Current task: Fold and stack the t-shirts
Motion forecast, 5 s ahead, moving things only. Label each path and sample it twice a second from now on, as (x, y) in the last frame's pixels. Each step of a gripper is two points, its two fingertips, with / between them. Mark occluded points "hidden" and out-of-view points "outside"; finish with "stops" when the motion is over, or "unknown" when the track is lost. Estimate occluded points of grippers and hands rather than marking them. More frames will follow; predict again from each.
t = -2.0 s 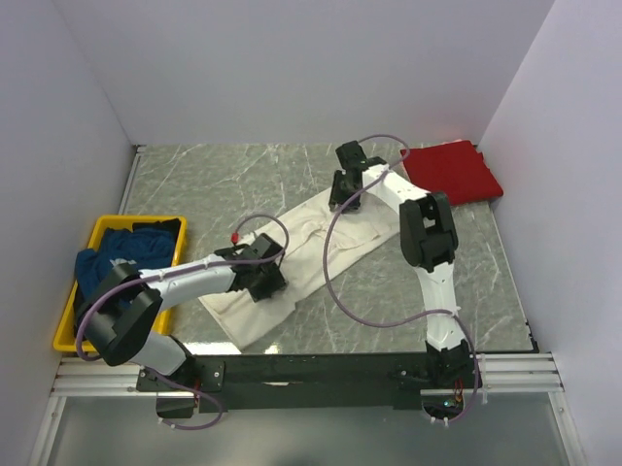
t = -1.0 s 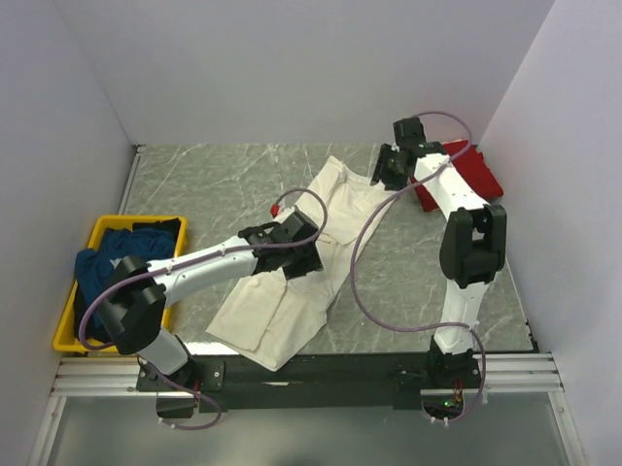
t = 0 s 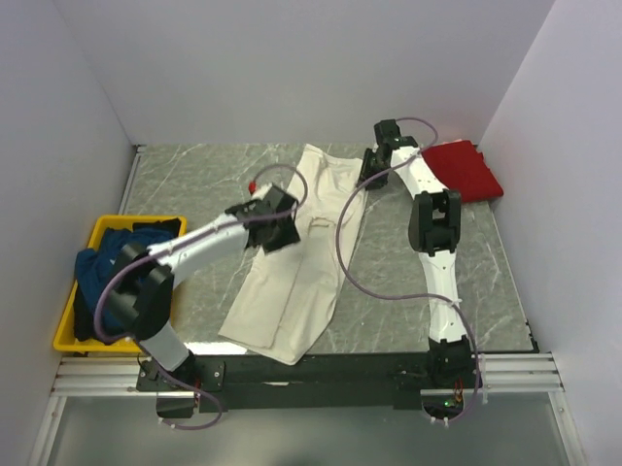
white t-shirt: (300, 255) (300, 255) (299, 254) (299, 254) (288, 250) (280, 248) stops
robot's left gripper: (280, 247)/(296, 241) (281, 195)/(296, 188) (286, 181)/(302, 177) (289, 179)/(289, 179) (253, 181)/(253, 181) (238, 187)/(253, 176) (238, 211)/(252, 203) (279, 293)/(292, 291) (284, 303)/(295, 301) (294, 303)/(296, 303) (295, 307)/(295, 307)
robot's right gripper: (357, 186)/(366, 188) (337, 182)/(352, 186) (355, 180)/(364, 183) (354, 187)/(364, 191) (351, 173)/(367, 178) (341, 208)/(358, 210) (334, 271)/(348, 270) (331, 307)/(344, 306) (325, 310)/(337, 308) stops

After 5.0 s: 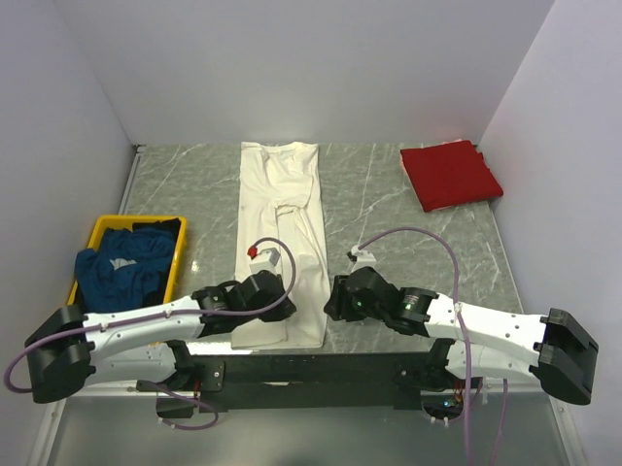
white t-shirt: (280, 248) (281, 249) (281, 249) (281, 249) (281, 249) (282, 250) (286, 250) (289, 250) (292, 253) (290, 251) (290, 237)
robot's left gripper: (295, 308)/(295, 308) (289, 330)/(289, 330) (284, 336)/(284, 336) (265, 335)/(272, 331) (240, 329)/(247, 323) (252, 320)/(261, 314) (252, 342)/(261, 337) (256, 350)/(265, 345) (262, 350)/(262, 350) (260, 346)/(260, 346) (257, 286)/(257, 286)
robot's right gripper: (324, 309)/(337, 307) (329, 313)/(342, 311) (330, 317)/(343, 316) (321, 335)/(334, 334) (317, 341)/(324, 341) (347, 315)/(347, 315) (352, 331)/(352, 331) (347, 334)/(347, 334) (346, 337)/(346, 337) (340, 339)/(340, 339) (333, 276)/(333, 276)

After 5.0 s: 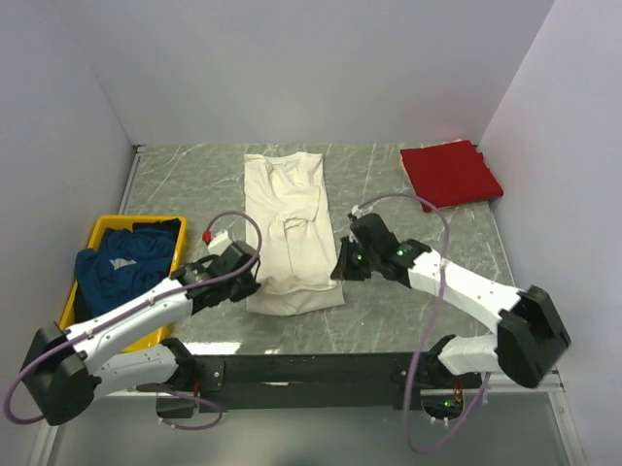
white t-shirt: (290, 235) (289, 225) stops
robot's left gripper: (257, 286)/(257, 286) (255, 244)/(255, 244) (255, 227)/(255, 227) (245, 225)/(259, 213) (258, 229)/(258, 228) (274, 238)/(274, 238) (266, 219)/(266, 219) (262, 218)/(262, 218) (257, 212)/(257, 212) (258, 213)/(258, 213) (255, 229)/(255, 229)
robot's right gripper: (333, 276)/(333, 276) (325, 235)/(325, 235) (325, 220)/(325, 220) (327, 207)/(333, 210) (317, 221)/(324, 222) (302, 228)/(309, 228) (315, 215)/(321, 217) (319, 213)/(326, 215) (327, 210)/(333, 212) (297, 202)/(304, 204) (289, 220)/(294, 223)

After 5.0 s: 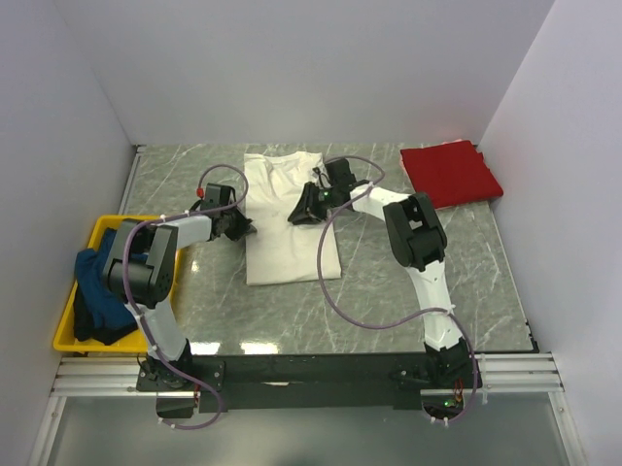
white t-shirt: (289, 220) (289, 220) (289, 220) (289, 220) (289, 220) (289, 220) (289, 221) (291, 224) (297, 238) (300, 247) (299, 231)
robot's left gripper: (255, 229)/(255, 229) (254, 229)/(254, 229) (250, 217)/(250, 217) (253, 250)/(255, 248) (242, 286)/(250, 280) (242, 289)/(250, 282) (246, 284)/(252, 279) (249, 282)/(249, 282) (255, 293)/(255, 293) (254, 300)/(254, 300) (256, 255)/(256, 255)
robot's right gripper: (289, 219)/(294, 222) (307, 211)/(312, 215) (322, 206)/(326, 211) (330, 261)/(337, 265) (340, 276)/(349, 281) (336, 274)/(344, 280) (336, 273)/(339, 276) (340, 276)/(340, 276) (350, 293)/(350, 293) (358, 302)/(358, 302) (354, 254)/(354, 254)

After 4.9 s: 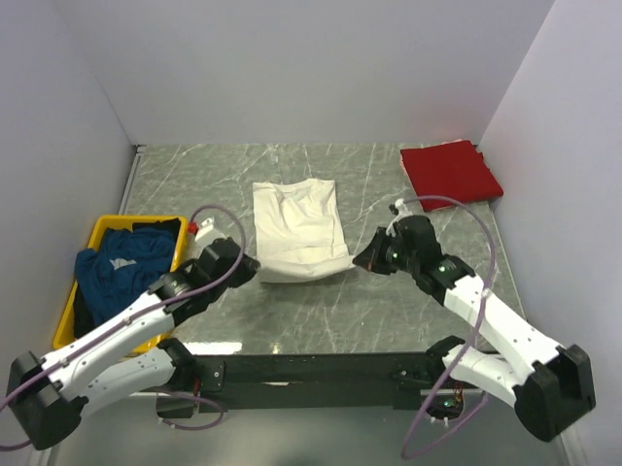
white t-shirt: (299, 233) (297, 220) (296, 206) (296, 207) (296, 208) (296, 209) (300, 233) (302, 241) stops
robot's left gripper: (256, 262)/(256, 262) (248, 207)/(248, 207) (250, 174)/(250, 174) (237, 182)/(251, 169) (263, 175)/(263, 175) (276, 208)/(276, 208) (277, 233)/(277, 233) (279, 226)/(279, 226) (307, 255)/(307, 255) (305, 263)/(305, 263) (315, 247)/(315, 247)
robot's right gripper: (354, 260)/(354, 260) (341, 201)/(341, 201) (333, 165)/(333, 165) (341, 164)/(346, 169) (306, 175)/(312, 178) (318, 210)/(324, 214) (327, 242)/(333, 245) (339, 223)/(346, 227) (319, 208)/(324, 212) (332, 202)/(338, 208) (341, 209)/(354, 217)

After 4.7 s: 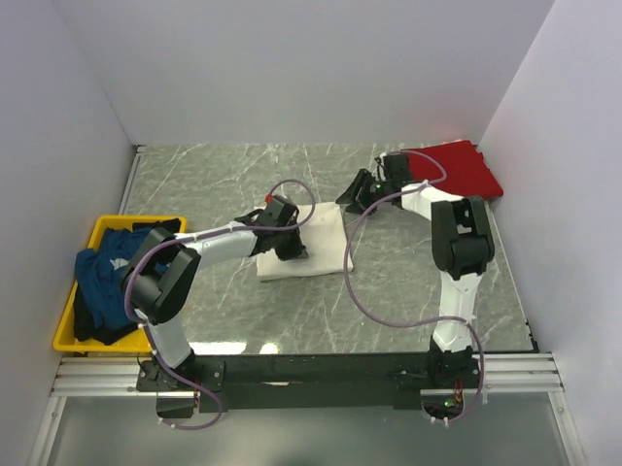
white t-shirt: (302, 241) (302, 241) (305, 239) (311, 236) (334, 223) (370, 203) (395, 184) (408, 173) (419, 170) (427, 167) (432, 166)
robot's left gripper: (308, 256)/(308, 256) (321, 257)/(321, 257) (323, 261)/(323, 261) (304, 242)/(304, 242) (267, 240)/(267, 240) (261, 245)/(261, 245) (261, 247)/(261, 247) stops
robot's right gripper: (337, 201)/(346, 209) (336, 217)/(350, 224) (331, 228)/(344, 232) (337, 230)/(337, 230) (365, 205)/(365, 205) (404, 176)/(404, 176) (419, 147)/(419, 147) (431, 135)/(431, 135) (437, 131)/(437, 131) (445, 126)/(445, 126) (457, 130)/(457, 130)

